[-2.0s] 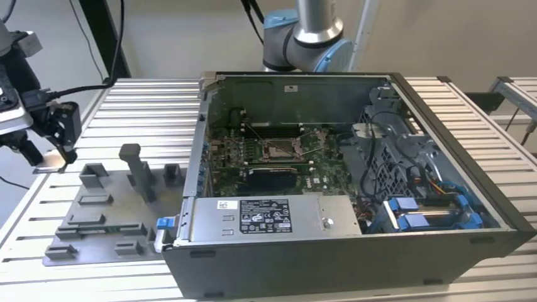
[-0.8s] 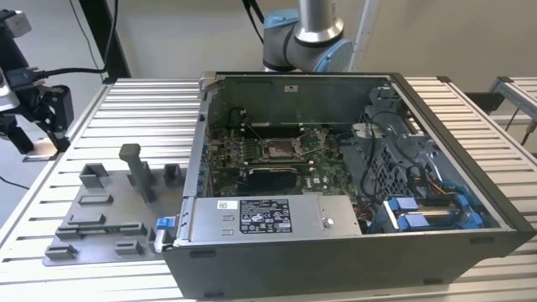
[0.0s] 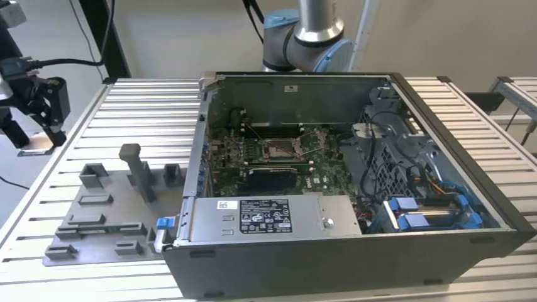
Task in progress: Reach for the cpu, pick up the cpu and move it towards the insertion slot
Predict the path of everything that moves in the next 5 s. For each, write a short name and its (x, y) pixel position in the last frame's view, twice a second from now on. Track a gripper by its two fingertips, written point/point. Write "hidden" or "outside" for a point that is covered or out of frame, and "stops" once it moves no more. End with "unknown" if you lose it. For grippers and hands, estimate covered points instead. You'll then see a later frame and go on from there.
square metallic CPU chip: (37, 145) (34, 141) (32, 139) (31, 138) (34, 137) (38, 137) (42, 137) (51, 137) (59, 136) (68, 136) (76, 136)
gripper: (43, 142)/(43, 142) (40, 138)/(40, 138) (38, 135)/(38, 135) (38, 135)/(38, 135) (38, 135)/(38, 135) (41, 135)/(41, 135) (49, 135)/(49, 135) (57, 135)/(57, 135) (66, 135)/(66, 135) (76, 135)/(76, 135) (86, 135)/(86, 135)

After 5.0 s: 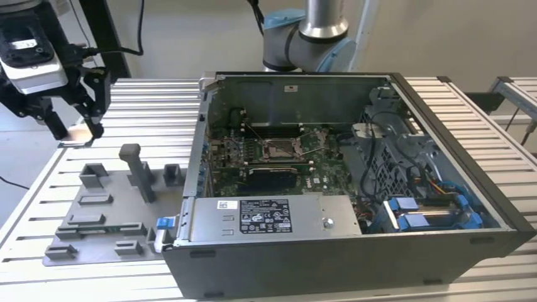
square metallic CPU chip: (76, 136) (88, 135) (98, 135) (109, 134) (122, 134) (136, 134) (150, 133) (164, 133) (178, 132) (191, 132) (204, 131)
gripper: (86, 135)/(86, 135) (95, 135)/(95, 135) (104, 135)/(104, 135) (117, 135)/(117, 135) (129, 135)/(129, 135) (143, 135)/(143, 135) (156, 135)/(156, 135) (171, 135)/(171, 135) (184, 135)/(184, 135) (197, 135)/(197, 135) (210, 135)/(210, 135)

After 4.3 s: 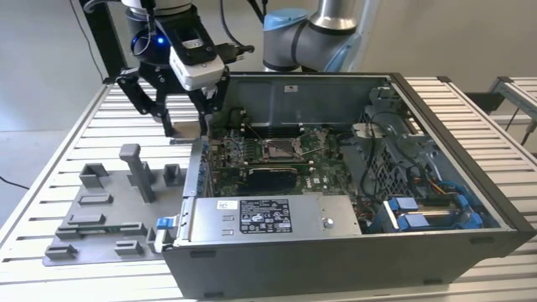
square metallic CPU chip: (185, 132) (199, 131) (212, 131) (225, 131) (238, 130) (254, 130) (270, 129) (280, 129) (286, 129) (292, 128) (294, 127)
gripper: (192, 135)/(192, 135) (204, 135)/(204, 135) (217, 135)/(217, 135) (228, 135)/(228, 135) (243, 135)/(243, 135) (257, 135)/(257, 135) (271, 134)/(271, 134) (285, 134)/(285, 134) (295, 134)/(295, 134) stops

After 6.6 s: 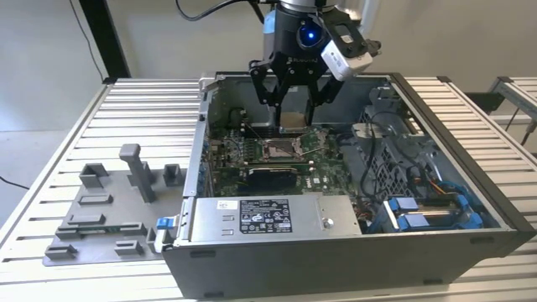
square metallic CPU chip: (292, 122) (292, 119) (291, 115) (289, 111) (290, 105) (290, 100) (290, 95) (290, 93) (290, 90) stops
gripper: (293, 127)/(293, 127) (292, 124)/(292, 124) (291, 120)/(291, 120) (290, 115)/(290, 115) (289, 109)/(289, 109) (288, 103)/(288, 103) (291, 99)/(291, 99) (291, 96)/(291, 96) (291, 93)/(291, 93) stops

